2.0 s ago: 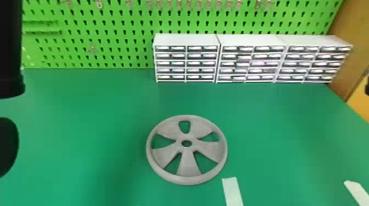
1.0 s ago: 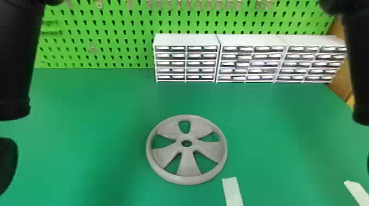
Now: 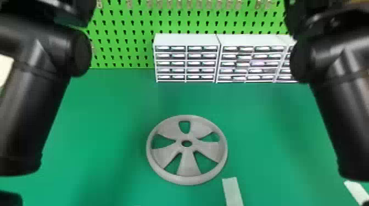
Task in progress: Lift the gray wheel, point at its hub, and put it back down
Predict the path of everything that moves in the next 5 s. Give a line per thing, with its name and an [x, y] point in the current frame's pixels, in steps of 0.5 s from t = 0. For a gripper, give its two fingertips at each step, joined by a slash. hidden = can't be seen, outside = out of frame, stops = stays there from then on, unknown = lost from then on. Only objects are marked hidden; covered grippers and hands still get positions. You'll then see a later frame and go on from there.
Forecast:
robot's left gripper: outside outside outside/[136, 1] [104, 35]/[135, 39] [100, 49]/[130, 51] [99, 53]/[129, 55] [101, 53]/[131, 55] [102, 53]/[132, 55] stops
robot's right gripper: outside outside [250, 27]/[289, 27] [240, 52]/[276, 51] [239, 65]/[274, 65] [238, 67]/[273, 67] [238, 66]/[273, 66] stops

